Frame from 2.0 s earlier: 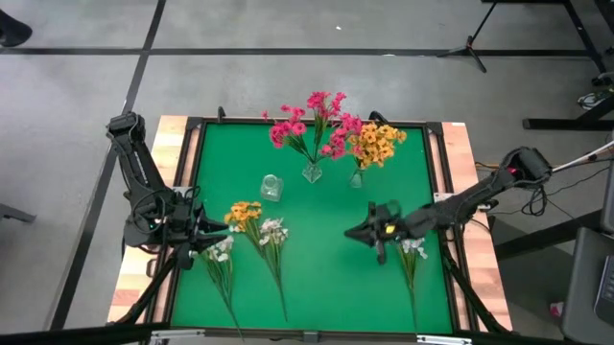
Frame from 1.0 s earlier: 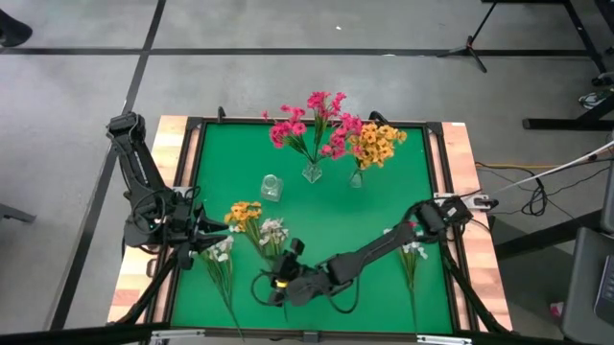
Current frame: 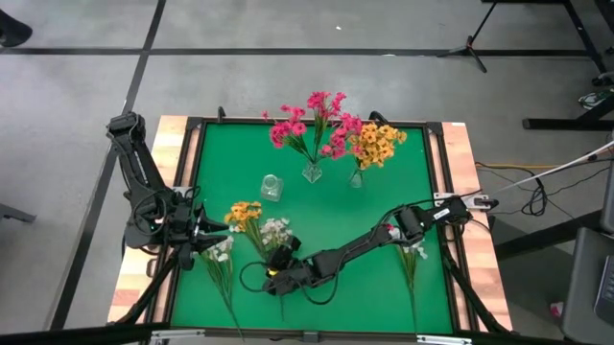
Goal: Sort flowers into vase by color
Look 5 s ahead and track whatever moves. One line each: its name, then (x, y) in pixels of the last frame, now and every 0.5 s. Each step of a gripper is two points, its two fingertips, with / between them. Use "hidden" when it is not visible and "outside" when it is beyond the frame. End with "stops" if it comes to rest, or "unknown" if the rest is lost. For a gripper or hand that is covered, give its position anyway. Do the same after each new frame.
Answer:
orange flower bunch: (251, 233) (242, 235) (237, 232) (246, 185) (272, 180) (298, 175) (314, 178) (323, 185) (331, 192) (320, 189) (317, 194)
robot's left gripper: (228, 229)/(226, 238) (228, 229)/(226, 238) (228, 229)/(226, 238) (228, 229)/(226, 237) (249, 242)/(245, 250) (261, 224)/(256, 234) (277, 210)/(273, 219) (322, 230)/(321, 241) (336, 219)/(335, 230) stops
robot's right gripper: (262, 261)/(268, 252) (264, 252)/(265, 251) (260, 245)/(260, 245) (277, 206)/(278, 206) (266, 209)/(266, 209) (320, 201)/(320, 201) (369, 206)/(369, 206) (364, 208)/(364, 208) (354, 220)/(354, 220) (342, 219)/(342, 219) (337, 223)/(337, 223)

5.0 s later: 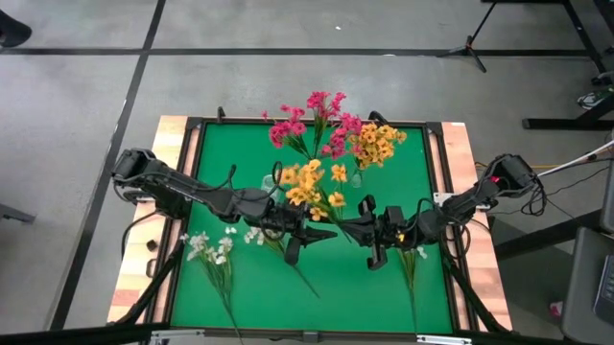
orange flower bunch: (317, 194) (313, 195) (312, 194) (314, 190) (319, 189) (325, 194) (328, 194) (329, 194) (331, 191) (333, 189) (356, 173)
robot's left gripper: (338, 221)/(337, 233) (339, 211)/(338, 222) (338, 213)/(338, 224) (338, 208)/(338, 220) (338, 212)/(338, 215) (336, 213)/(336, 214) (333, 216)/(333, 217) (332, 217)/(332, 218) (330, 217)/(331, 218) (329, 213)/(331, 221) (324, 208)/(328, 223)
robot's right gripper: (337, 223)/(337, 223) (332, 228)/(332, 228) (338, 219)/(338, 219) (339, 222)/(339, 222) (337, 226)/(337, 220) (340, 230)/(341, 216) (323, 227)/(327, 211) (323, 224)/(328, 210) (323, 218)/(324, 217) (324, 213)/(324, 212) (339, 192)/(339, 191)

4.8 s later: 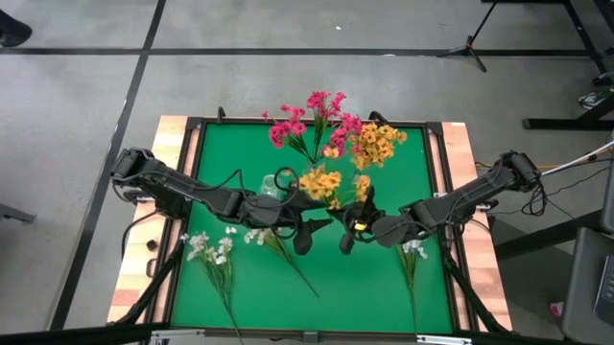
orange flower bunch: (334, 187) (389, 153) (407, 165) (421, 151) (441, 137) (437, 142) (434, 147) (422, 142) (410, 143) (404, 142) (399, 142)
robot's left gripper: (328, 208)/(331, 223) (323, 210)/(325, 226) (321, 218)/(323, 235) (320, 211)/(323, 228) (319, 212)/(322, 229) (319, 212)/(322, 229) (313, 215)/(315, 232) (308, 213)/(310, 231) stops
robot's right gripper: (327, 206)/(327, 206) (368, 172)/(368, 172) (385, 180)/(385, 180) (391, 165)/(391, 165) (411, 149)/(411, 149) (412, 159)/(413, 159) (397, 157)/(397, 157) (388, 153)/(389, 152) (381, 155)/(381, 154) stops

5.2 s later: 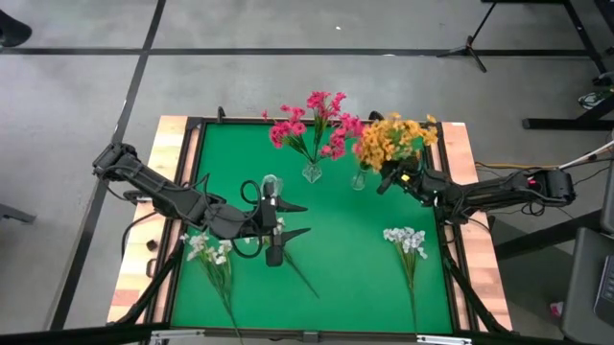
orange flower bunch: (397, 142) (393, 147) (388, 151) stops
robot's left gripper: (307, 210)/(309, 228) (308, 206)/(310, 224) (307, 205)/(310, 222) (307, 204)/(310, 222) (306, 209)/(308, 227) (272, 231)/(269, 251) (254, 237)/(248, 256) (249, 232)/(243, 251) (249, 232)/(243, 251) (243, 232)/(235, 251) (215, 276)/(198, 290)
robot's right gripper: (374, 156)/(376, 154) (368, 158)/(372, 153) (367, 160)/(375, 151) (371, 167)/(378, 157) (371, 171)/(378, 161) (374, 174)/(380, 163) (374, 179)/(379, 168) (375, 183)/(380, 173) (380, 186)/(385, 176) (392, 209)/(387, 199) (407, 214)/(396, 207)

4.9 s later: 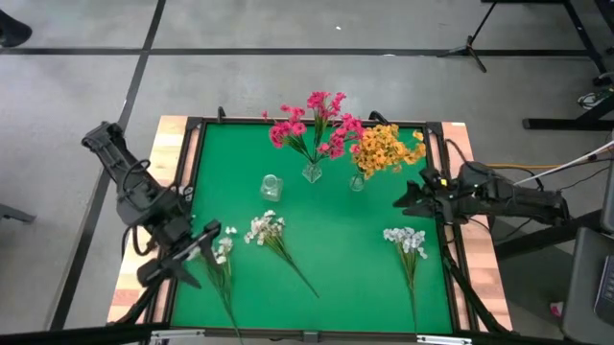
bluish-white flower bunch: (408, 262) (408, 262) (408, 262) (408, 262) (408, 262) (395, 256) (365, 242) (334, 228) (310, 212) (289, 205) (277, 179)
robot's left gripper: (220, 272)/(202, 286) (216, 274)/(198, 289) (216, 274)/(198, 289) (216, 274)/(199, 290) (216, 274)/(199, 290) (216, 274)/(200, 290) (217, 274)/(200, 290) (228, 251)/(216, 268) (217, 225)/(206, 240) stops
robot's right gripper: (402, 213)/(393, 207) (399, 255)/(386, 245) (397, 285)/(404, 275) (408, 292)/(422, 286) (404, 283)/(419, 278) (408, 279)/(411, 278) (397, 276)/(398, 276) (353, 255)/(353, 255) (322, 230)/(322, 229) (302, 222)/(302, 222) (285, 191)/(285, 191)

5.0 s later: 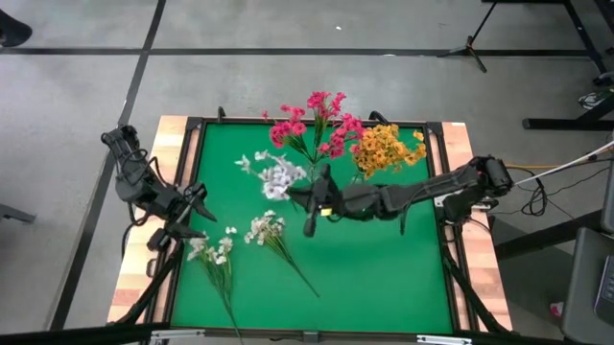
bluish-white flower bunch: (277, 179) (277, 172) (277, 165) (276, 158) (272, 163) (271, 160) (274, 162) (268, 157) stops
robot's left gripper: (216, 222)/(205, 237) (202, 237)/(188, 251) (205, 242)/(191, 256) (208, 245)/(195, 258) (209, 245)/(196, 258) (209, 245)/(196, 258) (204, 240)/(190, 254) (196, 229)/(182, 243) stops
robot's right gripper: (285, 191)/(285, 191) (282, 174)/(282, 173) (277, 179)/(277, 178) (273, 168)/(273, 168) (270, 168)/(270, 167) (270, 165)/(271, 163) (269, 171)/(273, 161) (262, 163)/(269, 150) (266, 166)/(273, 152) (273, 175)/(280, 161) (286, 181)/(292, 167)

